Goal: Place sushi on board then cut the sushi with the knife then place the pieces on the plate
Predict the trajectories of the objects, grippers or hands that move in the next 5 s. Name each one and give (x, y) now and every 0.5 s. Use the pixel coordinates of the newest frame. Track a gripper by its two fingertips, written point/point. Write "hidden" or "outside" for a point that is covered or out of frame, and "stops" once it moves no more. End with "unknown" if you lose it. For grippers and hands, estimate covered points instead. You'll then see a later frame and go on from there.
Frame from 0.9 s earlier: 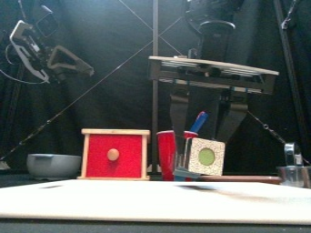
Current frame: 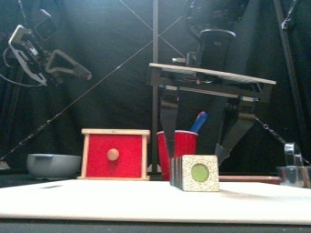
robot's left gripper: (87, 72)/(86, 72) (86, 73)/(86, 73) (87, 76)/(87, 75) (88, 78)/(88, 78) (89, 80)/(89, 80) stops
robot's right gripper: (171, 138)/(214, 146) (181, 120)/(215, 136) (203, 106)/(224, 124) (215, 107)/(228, 120) (211, 100)/(221, 109) (206, 83)/(215, 94) (195, 89)/(203, 104) (187, 102)/(196, 117) (189, 109)/(197, 125) (190, 116)/(198, 131) (191, 118)/(198, 133)

